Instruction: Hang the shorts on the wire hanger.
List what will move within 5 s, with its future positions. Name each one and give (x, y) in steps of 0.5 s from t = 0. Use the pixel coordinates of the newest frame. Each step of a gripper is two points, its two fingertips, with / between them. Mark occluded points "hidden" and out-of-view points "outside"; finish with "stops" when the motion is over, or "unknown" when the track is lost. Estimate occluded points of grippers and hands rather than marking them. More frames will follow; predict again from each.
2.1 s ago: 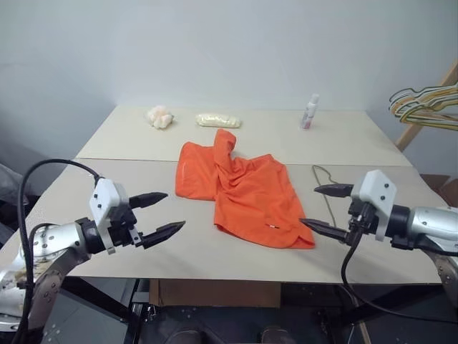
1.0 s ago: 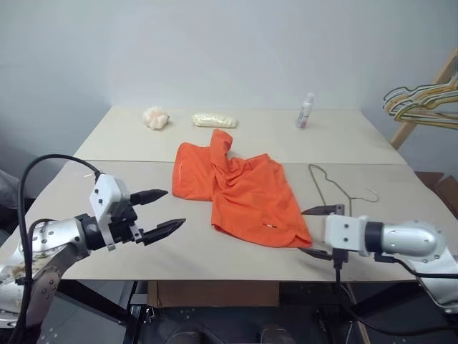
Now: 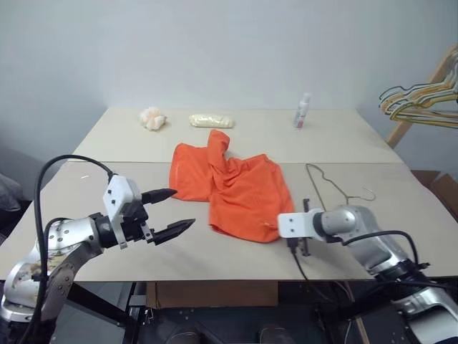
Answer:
orange shorts: (235, 190) (220, 190) (211, 191) (199, 191) (193, 192) (187, 190) (187, 191) (195, 195) (207, 200) (207, 110) (211, 88)
olive wire hanger: (333, 198) (329, 196) (327, 195) (319, 193) (316, 192) (318, 192) (321, 192) (322, 193) (319, 193) (312, 190) (301, 186)
left gripper: (177, 191)/(195, 219) (193, 197)/(211, 225) (211, 207)/(228, 233) (219, 228)/(234, 249) (196, 239)/(200, 246) (176, 233)/(177, 235) (160, 231)/(161, 233) (158, 224)/(159, 227) (161, 208)/(161, 211) (147, 57)/(148, 60) (144, 52)/(146, 55)
right gripper: (284, 231)/(285, 236) (268, 225)/(268, 239) (267, 219)/(267, 244) (273, 212)/(270, 243) (273, 206)/(269, 235) (261, 189)/(258, 217) (246, 189)/(246, 201) (254, 189)/(255, 193) (273, 186)/(273, 190) (277, 75)/(277, 79) (288, 83)/(287, 86)

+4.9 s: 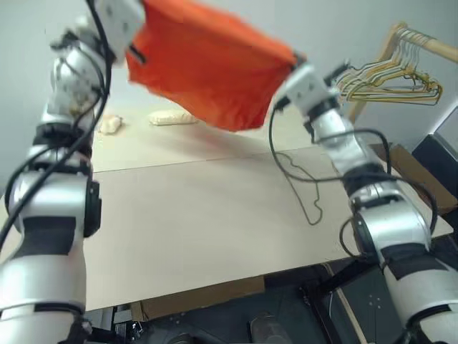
orange shorts: (212, 64) (208, 183) (193, 214) (198, 226) (201, 236) (200, 237) (198, 238) (196, 239) (186, 242) (183, 243) (182, 243)
olive wire hanger: (304, 186) (287, 185) (300, 186) (311, 190) (321, 194) (320, 193) (318, 193) (311, 147) (263, 162) (259, 161) (256, 158)
left gripper: (143, 11)/(145, 14) (150, 215)/(150, 219) (147, 284)/(147, 287) (145, 298)/(143, 305) (175, 206)/(174, 251) (205, 175)/(218, 209) (207, 178)/(219, 211) (209, 160)/(219, 190) (220, 179)/(223, 208) (221, 188)/(224, 206) (218, 190)/(218, 193)
right gripper: (294, 55)/(293, 59) (263, 193)/(264, 197) (258, 216)/(258, 219) (272, 240)/(273, 243) (320, 196)/(306, 226) (334, 199)/(328, 221) (334, 213)/(333, 218) (342, 185)/(341, 188) (309, 153)/(309, 157) (306, 152)/(306, 156) (304, 146)/(303, 156)

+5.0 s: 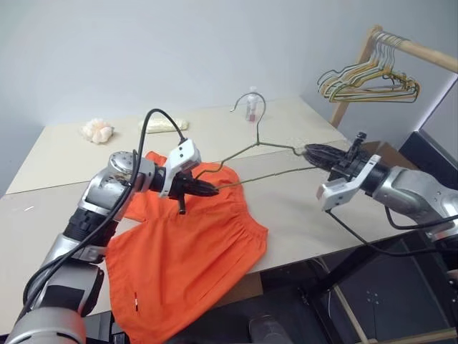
orange shorts: (182, 243) (184, 242) (193, 239) (195, 238) (196, 238) (197, 238) (201, 236) (200, 235) (198, 235) (197, 235) (192, 236)
olive wire hanger: (256, 158) (255, 176) (259, 176) (263, 178) (279, 192) (305, 214) (313, 218) (305, 220) (294, 220) (286, 217) (278, 223)
left gripper: (218, 190)/(218, 193) (208, 191)/(208, 194) (211, 191)/(211, 195) (210, 190)/(209, 200) (207, 189)/(206, 214) (204, 191)/(203, 223) (203, 193)/(201, 230) (200, 198)/(199, 233) (198, 199)/(197, 235) stops
right gripper: (304, 146)/(303, 156) (303, 150)/(296, 186) (292, 176)/(290, 196) (293, 201)/(292, 205) (306, 226)/(305, 230) (325, 256)/(324, 260) (328, 264)/(328, 267) (324, 268)/(324, 271) (313, 263)/(314, 265) (303, 258)/(303, 261) (296, 266)/(297, 269)

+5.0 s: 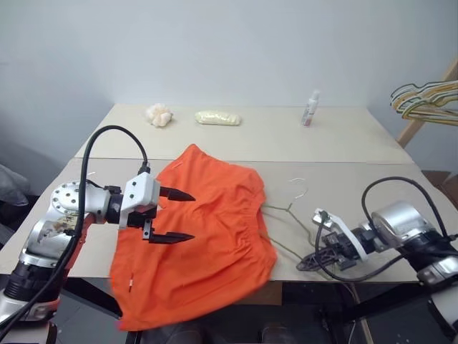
orange shorts: (192, 236) (191, 236) (199, 231) (197, 221) (176, 239) (173, 242) (173, 242) (175, 242) (172, 241) (186, 240) (208, 239)
olive wire hanger: (278, 223) (277, 211) (278, 185) (256, 140) (228, 165) (225, 168) (225, 163) (218, 156) (218, 152) (218, 156) (218, 163)
left gripper: (195, 200)/(195, 236) (195, 201)/(194, 238) (197, 193)/(196, 230) (190, 116)/(194, 156) (198, 140)/(190, 174) (192, 162)/(190, 187) (190, 171)/(190, 175) (189, 177)/(189, 180) (190, 175)/(190, 178) (191, 179)/(191, 183) (191, 188)/(191, 191)
right gripper: (296, 266)/(297, 269) (282, 244)/(283, 247) (284, 223)/(285, 226) (285, 178)/(285, 180) (268, 193)/(268, 196) (266, 195)/(266, 198) (266, 188)/(266, 192) (312, 151)/(295, 176) (281, 211)/(266, 230) (267, 226)/(257, 240) (278, 221)/(276, 227)

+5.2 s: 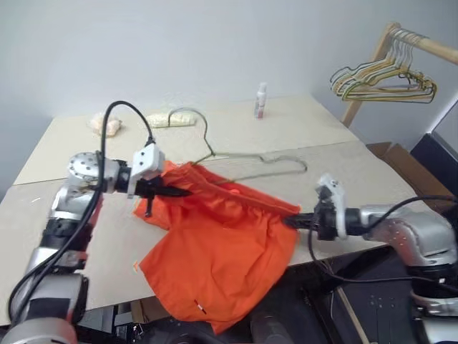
orange shorts: (217, 239) (233, 242) (240, 242) (240, 239) (236, 235) (236, 234) (237, 234) (241, 231) (245, 229) stops
olive wire hanger: (218, 166) (215, 183) (216, 194) (221, 199) (229, 196) (232, 193) (233, 190) (241, 187) (249, 185) (253, 186) (263, 190)
left gripper: (191, 191)/(191, 194) (185, 203)/(184, 205) (182, 210)/(182, 212) (185, 212)/(185, 215) (194, 207)/(193, 210) (196, 205)/(196, 207) (197, 203)/(196, 205) (188, 193)/(187, 207) (179, 185)/(178, 207) (177, 193)/(177, 196) (172, 185)/(171, 188)
right gripper: (283, 219)/(283, 222) (302, 218)/(303, 220) (306, 210)/(307, 213) (308, 192)/(306, 200) (310, 168)/(302, 185) (266, 170)/(263, 185) (233, 186)/(233, 189) (240, 185)/(239, 188) (247, 183)/(247, 185) (251, 183)/(251, 186) (262, 187)/(262, 190)

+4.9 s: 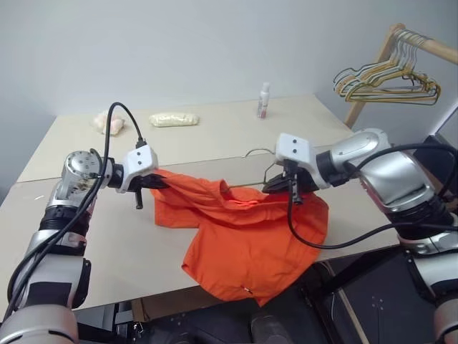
orange shorts: (247, 231) (247, 229) (248, 224) (243, 224) (242, 224) (240, 225) (238, 225) (240, 226) (259, 230) (307, 205) (371, 187)
olive wire hanger: (263, 191) (261, 183) (263, 174) (256, 175) (254, 176) (251, 177) (250, 177) (254, 176) (286, 183) (370, 160) (437, 136)
left gripper: (171, 184)/(170, 186) (175, 191)/(175, 197) (201, 157)/(196, 185) (215, 187)/(215, 198) (215, 191)/(214, 193) (213, 190)/(213, 192) (213, 189)/(213, 191) (215, 180)/(214, 188) (221, 135)/(223, 168) (228, 94)/(246, 124) (232, 79)/(254, 102)
right gripper: (263, 189)/(263, 192) (258, 181)/(259, 183) (262, 171)/(262, 174) (255, 172)/(255, 175) (270, 171)/(268, 182) (289, 169)/(285, 192) (291, 176)/(287, 198) (289, 196)/(288, 200) (311, 215)/(311, 218) (363, 206)/(363, 209) (412, 185)/(412, 188)

